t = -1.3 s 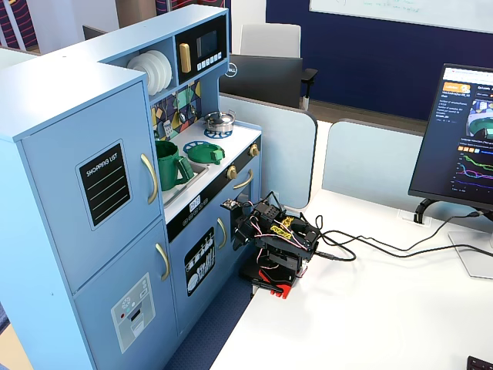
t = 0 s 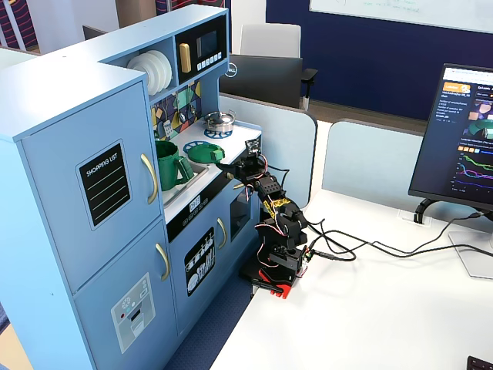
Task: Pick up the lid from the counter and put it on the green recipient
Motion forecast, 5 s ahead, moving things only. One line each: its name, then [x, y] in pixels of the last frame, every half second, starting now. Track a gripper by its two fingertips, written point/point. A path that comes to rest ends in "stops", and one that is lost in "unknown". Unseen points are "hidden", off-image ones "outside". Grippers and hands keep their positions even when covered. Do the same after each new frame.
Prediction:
green lid: [206, 153] [206, 153] [205, 153] [200, 151] [184, 141] [167, 132] [164, 139] [165, 145] stops
black robot gripper: [216, 164]/[219, 163] [208, 160]/[216, 157] [203, 156]/[213, 152] [204, 151]/[207, 148] [189, 142]/[195, 137] [174, 132]/[183, 126] [170, 138]/[179, 131] [168, 146]/[178, 138] [165, 143]/[180, 130] [201, 177]/[215, 162] [231, 240]/[233, 237]

